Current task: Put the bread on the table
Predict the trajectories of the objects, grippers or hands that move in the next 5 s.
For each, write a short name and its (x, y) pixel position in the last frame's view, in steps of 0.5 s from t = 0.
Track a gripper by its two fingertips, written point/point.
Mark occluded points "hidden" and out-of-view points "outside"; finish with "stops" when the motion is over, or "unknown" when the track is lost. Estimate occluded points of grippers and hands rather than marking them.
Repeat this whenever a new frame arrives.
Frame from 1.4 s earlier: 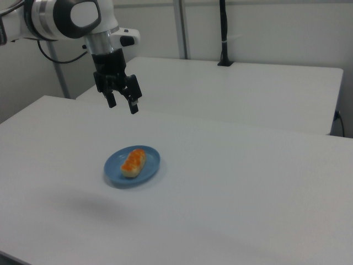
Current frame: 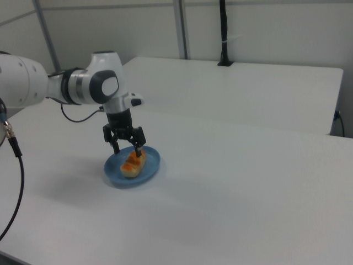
orange-topped bread roll: (133, 163) (131, 160) (130, 162) (131, 187) (134, 202) (139, 210) (142, 214) stops
gripper: (140, 156)/(120, 153) (142, 164)/(130, 162) (134, 159)/(123, 158) (127, 187)/(115, 185) (148, 212)/(134, 210) (162, 206)/(136, 204) (135, 126)/(113, 122) (122, 123)/(102, 119) stops

